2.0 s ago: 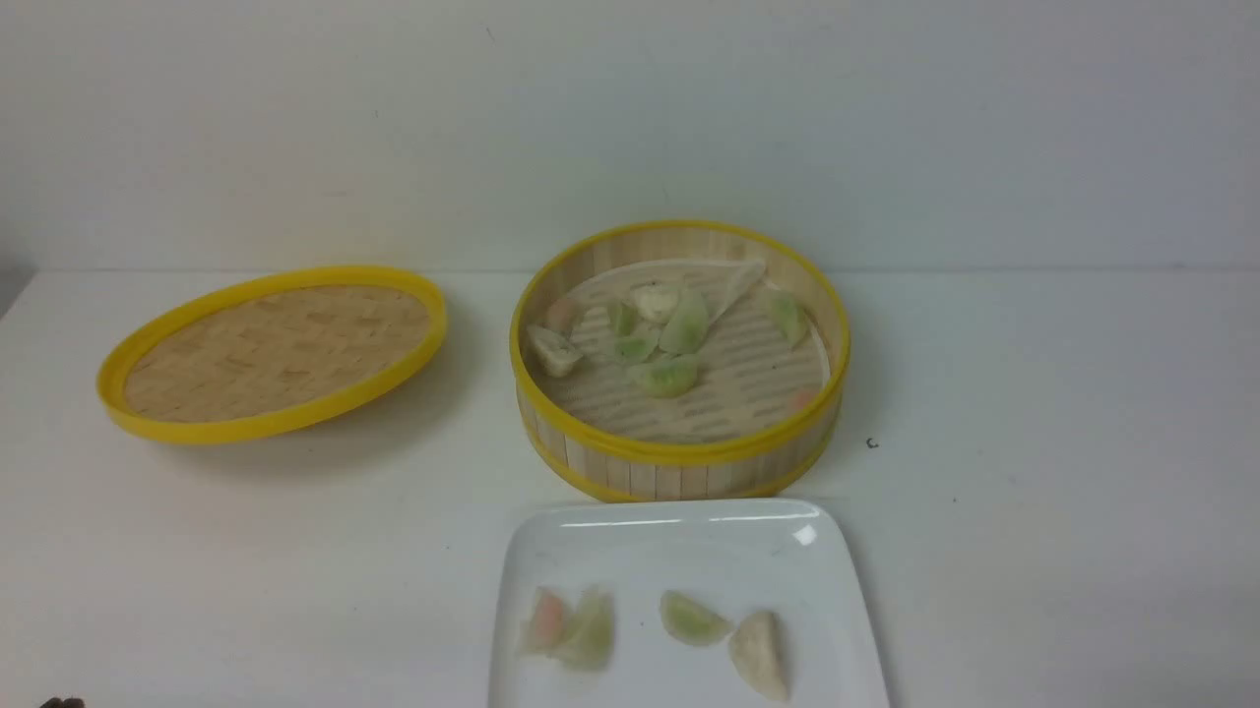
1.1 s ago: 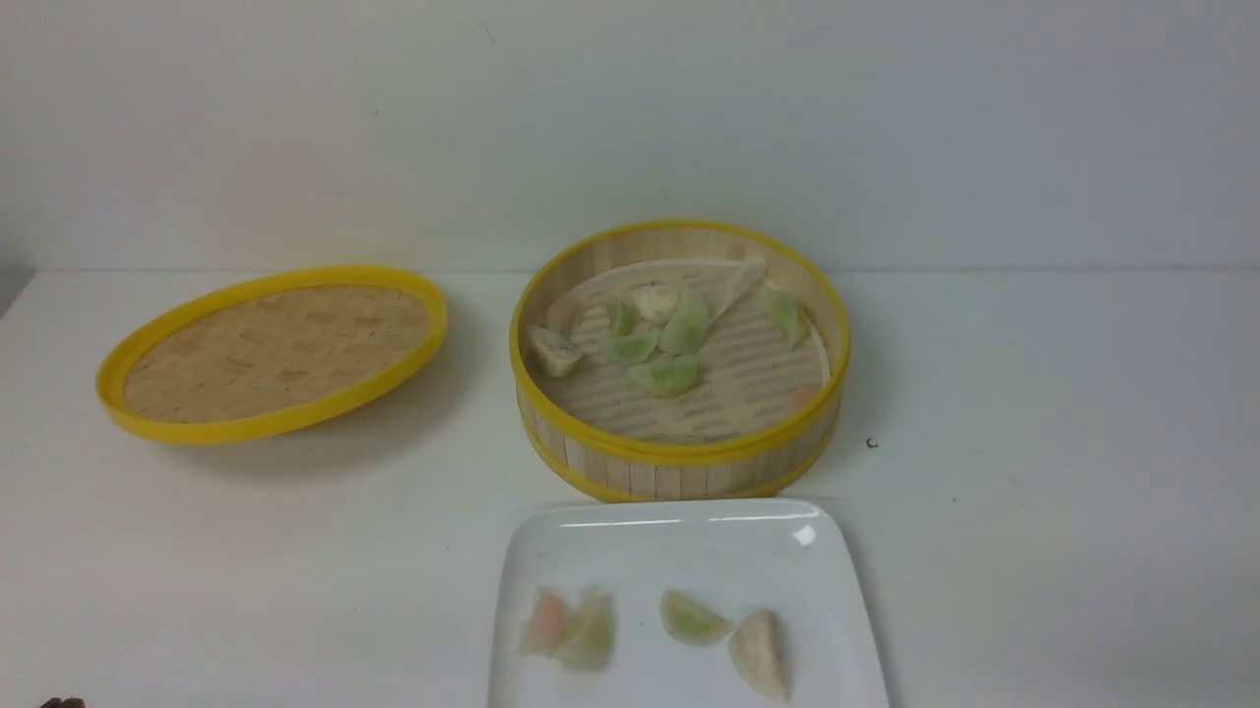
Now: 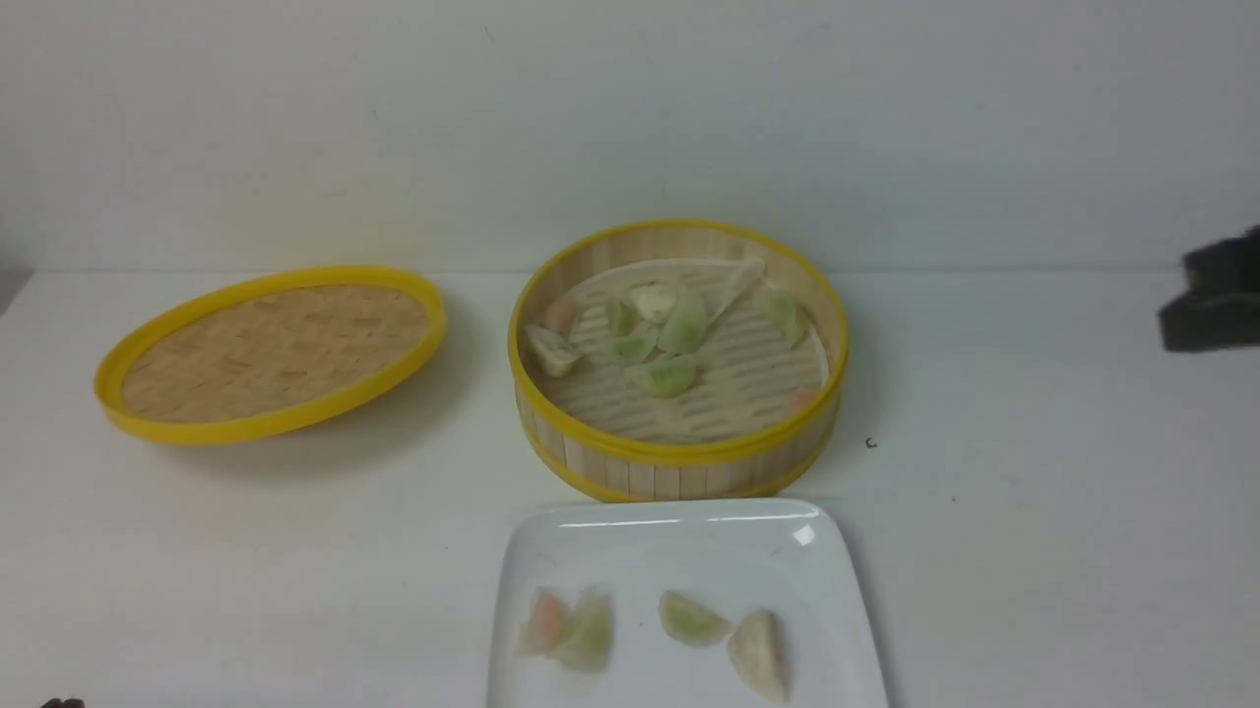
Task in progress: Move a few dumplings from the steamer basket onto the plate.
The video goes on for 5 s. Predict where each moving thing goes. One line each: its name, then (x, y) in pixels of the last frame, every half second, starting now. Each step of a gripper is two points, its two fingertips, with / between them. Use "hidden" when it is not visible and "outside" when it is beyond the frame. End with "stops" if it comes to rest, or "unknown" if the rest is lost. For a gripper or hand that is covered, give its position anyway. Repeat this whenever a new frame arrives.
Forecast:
green dumpling: (787, 317) (787, 317) (787, 317) (790, 319) (774, 299) (737, 293) (737, 497) (738, 702) stops
pink dumpling: (803, 401) (803, 401) (803, 401) (806, 401) (810, 401) (811, 401) (811, 401) (811, 401) (811, 401) (803, 397) (778, 396)
robot's right gripper: (1170, 331)/(1170, 331) (832, 298)/(835, 297) (764, 325)/(811, 303) (762, 318)/(813, 297) (786, 321)/(804, 314) (685, 293)/(705, 283) (670, 691)/(699, 673) (647, 349)/(736, 313) (730, 391)/(805, 360) (749, 411)/(801, 387) (721, 323)/(722, 322)

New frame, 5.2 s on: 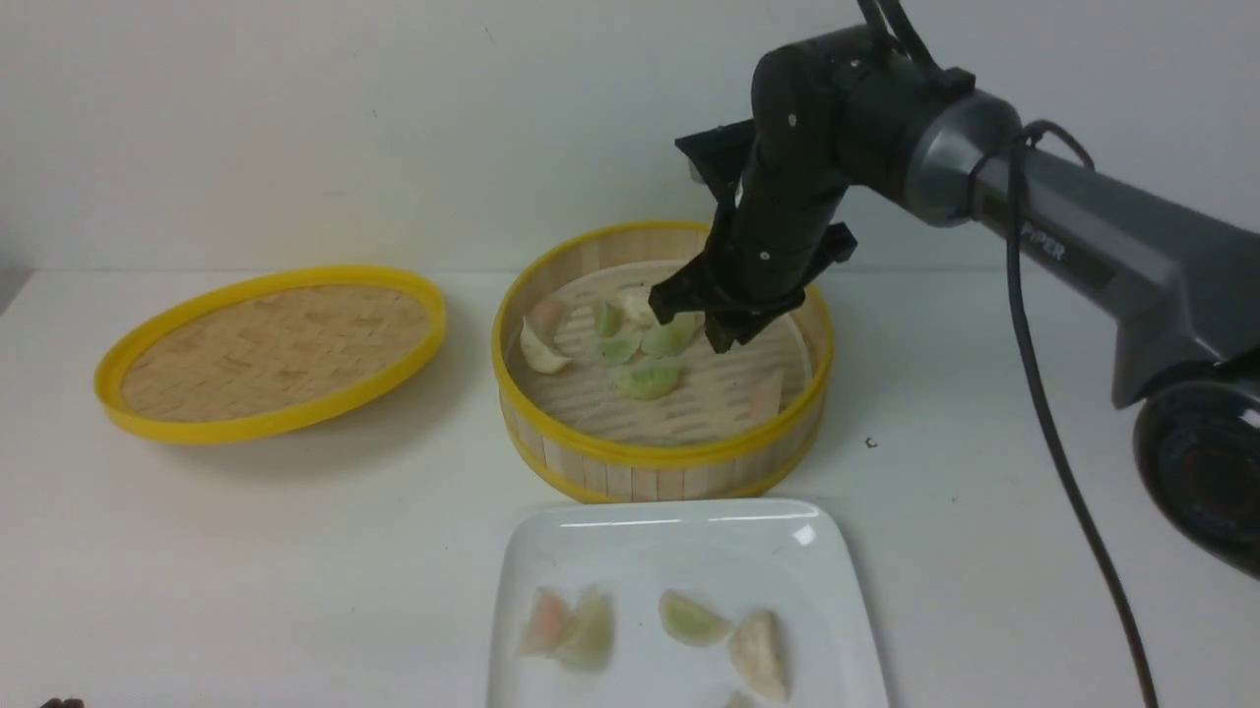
pink dumpling: (768, 395) (768, 396) (751, 473) (709, 595) (667, 690) stops
robot's right gripper: (720, 343)/(740, 336) (735, 410)/(782, 393) (726, 289)/(758, 280) (653, 678)/(708, 645) (810, 418)/(824, 411) outside outside outside outside outside outside

